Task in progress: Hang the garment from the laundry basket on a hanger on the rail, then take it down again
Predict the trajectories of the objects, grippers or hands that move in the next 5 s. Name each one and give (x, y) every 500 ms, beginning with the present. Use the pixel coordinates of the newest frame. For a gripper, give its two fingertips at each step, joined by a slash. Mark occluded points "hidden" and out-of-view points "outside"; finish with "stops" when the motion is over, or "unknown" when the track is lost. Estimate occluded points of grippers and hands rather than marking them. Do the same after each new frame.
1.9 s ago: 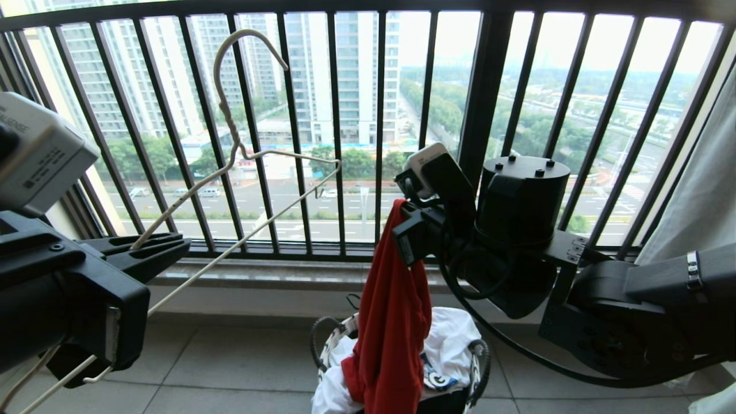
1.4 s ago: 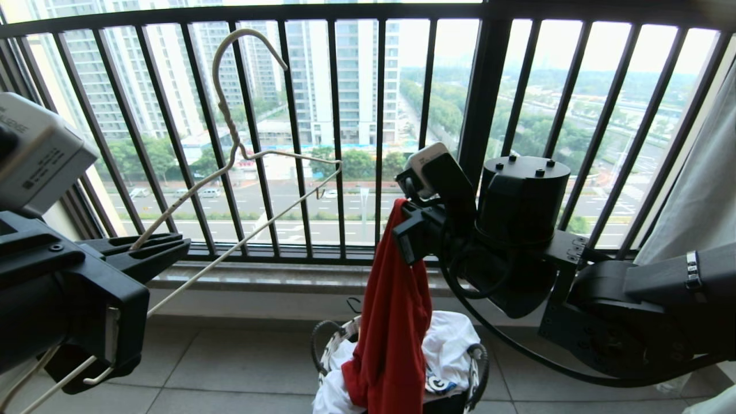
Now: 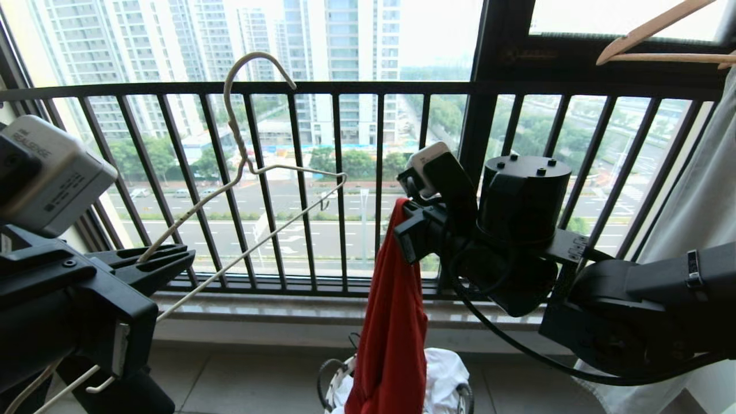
white wire hanger: (200, 227) (222, 245) (244, 263) (268, 299) (265, 298) (274, 302) (293, 298) (297, 274) (278, 273) (281, 273) (290, 276)
red printed T-shirt: (390, 328) (390, 328) (391, 329) (397, 328) (396, 319) (397, 313) (398, 312) (390, 312) (399, 302) (398, 308) (392, 314)
robot's left gripper: (188, 246)/(194, 250) (191, 250)/(197, 254) (227, 277)/(232, 281) (245, 311)/(250, 316) (242, 312)/(246, 318) (245, 318)/(250, 324) (269, 313)/(273, 318) (267, 286)/(272, 290) (246, 281)/(251, 286) (242, 280)/(247, 285) (256, 283)/(261, 287)
robot's right gripper: (401, 204)/(403, 204) (401, 206)/(402, 205) (406, 209)/(407, 209) (411, 213)/(412, 213) (412, 201)/(413, 200) (413, 192)/(413, 191) (409, 189)/(410, 189) (408, 188)/(409, 187) (416, 181)/(417, 181) (419, 180)/(420, 180) (412, 188)/(413, 188)

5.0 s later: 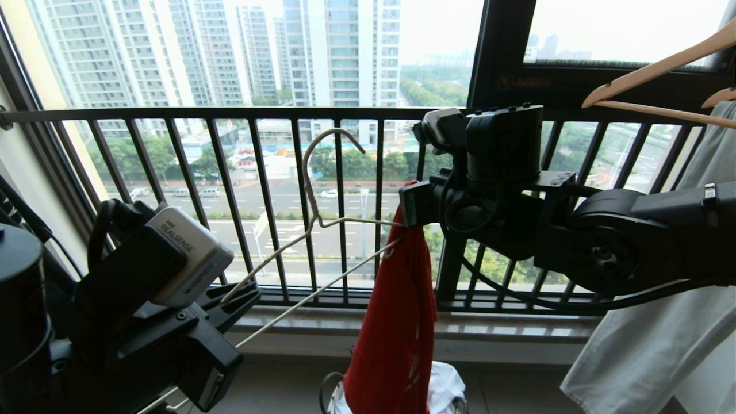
white wire hanger: (290, 276) (303, 275) (312, 261) (329, 245) (338, 237) (344, 232) (351, 227) (350, 219) (349, 212) (348, 207) (345, 204)
red printed T-shirt: (392, 314) (393, 315) (401, 315) (384, 309) (377, 304) (373, 298) (368, 292) (369, 285) (370, 278) (369, 271) (369, 272)
robot's left gripper: (256, 283)/(261, 287) (271, 285)/(276, 288) (279, 270)/(283, 273) (299, 260)/(304, 263) (313, 265)/(317, 267) (321, 251)/(326, 252) (328, 240)/(333, 241) (338, 237)/(343, 238) (332, 221)/(337, 222) stops
robot's right gripper: (412, 188)/(413, 188) (403, 197)/(404, 196) (397, 201)/(398, 201) (394, 194)/(395, 193) (380, 187)/(382, 187) (373, 189)/(374, 189) (376, 178)/(377, 178) (375, 178)/(376, 178) (371, 185)/(372, 185) (367, 188)/(368, 188) (362, 189)/(372, 187)

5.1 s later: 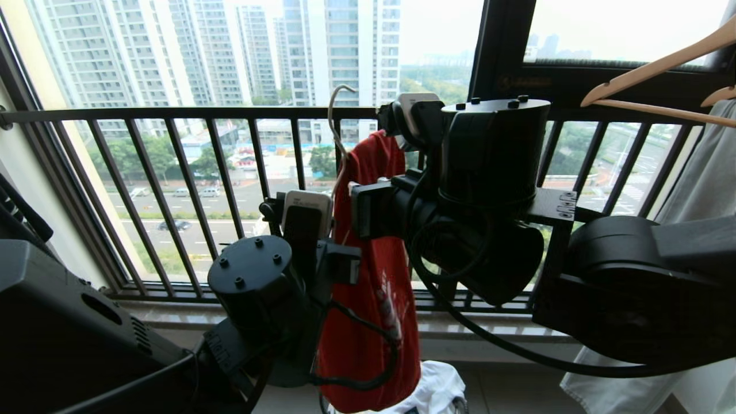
white wire hanger: (344, 202) (330, 175) (335, 183) (355, 213) (353, 228) (334, 235) (329, 252) (325, 263) (316, 267) stops
red printed T-shirt: (369, 273) (345, 246) (342, 252) (371, 286) (376, 310) (368, 306) (371, 323) (372, 332) stops
robot's left gripper: (330, 216)/(334, 217) (319, 198)/(324, 198) (326, 204)/(331, 205) (339, 233)/(344, 234) (334, 249)/(338, 250) (315, 251)/(318, 253) (310, 274)/(312, 276) (306, 291)/(308, 293) (290, 288)/(293, 291) (292, 295)/(295, 298) (291, 296)/(293, 299)
robot's right gripper: (355, 190)/(379, 186) (351, 187)/(402, 177) (406, 162)/(416, 161) (420, 154)/(422, 154) (435, 152)/(436, 152) (437, 162)/(438, 162) (441, 170)/(442, 170) (442, 179)/(465, 160) (446, 226)/(462, 173) (406, 245)/(418, 182) (383, 291)/(389, 218)

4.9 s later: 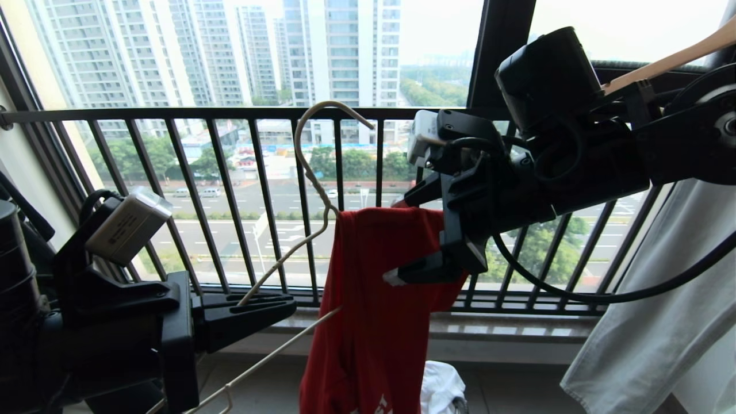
white wire hanger: (315, 269) (311, 268) (314, 276) (313, 287) (314, 277) (316, 269) (338, 247) (366, 223) (397, 191) (416, 140) (410, 122)
red printed T-shirt: (375, 337) (374, 333) (375, 339) (388, 347) (392, 340) (393, 335) (400, 324) (410, 312) (433, 293) (439, 264) (434, 246)
robot's left gripper: (291, 296)/(294, 300) (285, 295)/(288, 299) (278, 289)/(281, 293) (274, 283)/(276, 287) (276, 278)/(278, 281) (272, 267)/(281, 282) (246, 237)/(270, 276) (156, 158)/(192, 172) (186, 140)/(187, 140) (227, 189)/(228, 188) (246, 218)/(254, 214)
robot's right gripper: (387, 280)/(395, 210) (366, 295)/(374, 220) (351, 289)/(356, 242) (348, 260)/(349, 254) (348, 247)/(349, 240) (350, 244)/(352, 238) (359, 240)/(360, 234) (385, 221)/(386, 216) (408, 200)/(410, 196) (427, 156)/(429, 152) (422, 134)/(425, 132)

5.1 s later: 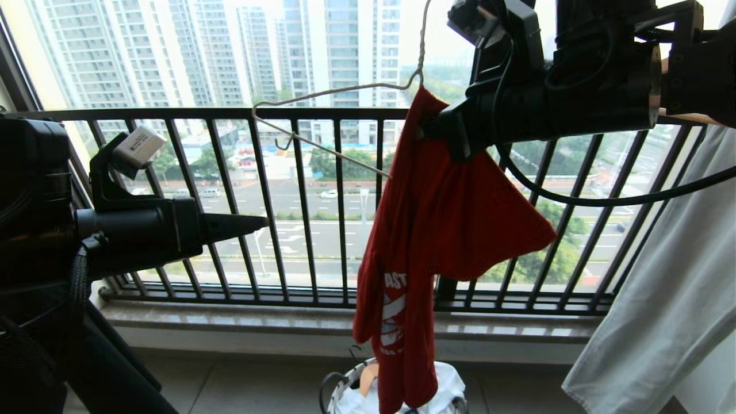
white wire hanger: (408, 117) (377, 117) (346, 117) (329, 119) (324, 119) (337, 119) (353, 118) (347, 121) (340, 124) (346, 120) (348, 116)
red printed T-shirt: (432, 241) (407, 244) (382, 247) (373, 247) (368, 249) (375, 250) (384, 251) (380, 252) (373, 253) (380, 252) (381, 248)
robot's left gripper: (254, 226)/(268, 220) (277, 235)/(302, 226) (281, 233)/(319, 231) (284, 236)/(326, 233) (287, 238)/(331, 237) (276, 229)/(326, 232) (267, 212)/(319, 217) (270, 212)/(321, 216) (279, 221)/(331, 226) (258, 209)/(311, 213) (257, 211)/(309, 214)
robot's right gripper: (415, 133)/(419, 131) (385, 138)/(389, 136) (356, 136)/(360, 134) (342, 138)/(347, 135) (340, 137)/(345, 134) (342, 138)/(347, 135) (364, 135)/(368, 133) (359, 137)/(363, 135) (353, 140)/(358, 138) (358, 139)/(362, 136) (361, 134)/(366, 131)

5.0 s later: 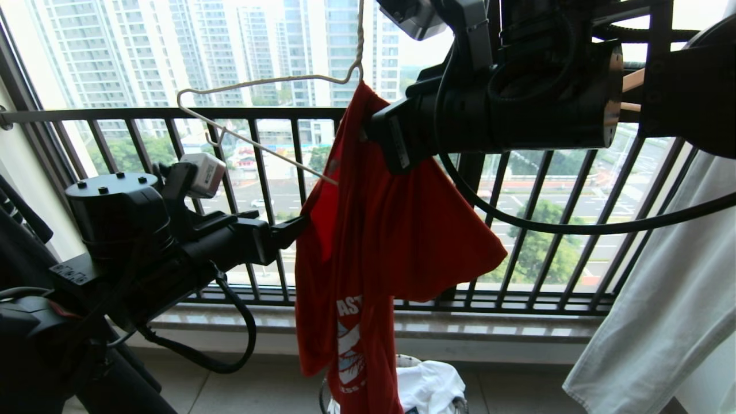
white wire hanger: (348, 116) (350, 110) (352, 104) (358, 123) (364, 138) (366, 160) (363, 181) (362, 186) (364, 185) (361, 180) (365, 187)
red printed T-shirt: (381, 248) (378, 244) (376, 239) (365, 249) (354, 259) (348, 269) (343, 281) (341, 280) (344, 273) (346, 273) (330, 283)
robot's left gripper: (257, 211)/(309, 214) (252, 207)/(304, 209) (257, 205)/(283, 205) (253, 190)/(255, 190) (225, 176)/(227, 176) (218, 174)/(220, 174) (213, 171)/(215, 171) (217, 182)/(218, 181) (216, 182)/(218, 182) (221, 188)/(223, 188) (211, 166)/(213, 165)
robot's right gripper: (361, 134)/(366, 131) (366, 123)/(371, 121) (368, 120)/(372, 117) (373, 139)/(377, 136) (377, 150)/(382, 148) (381, 172)/(384, 169) (381, 199)/(385, 196) (386, 189)/(389, 187) (389, 185)/(392, 182) (387, 180)/(391, 177) (384, 192)/(388, 189)

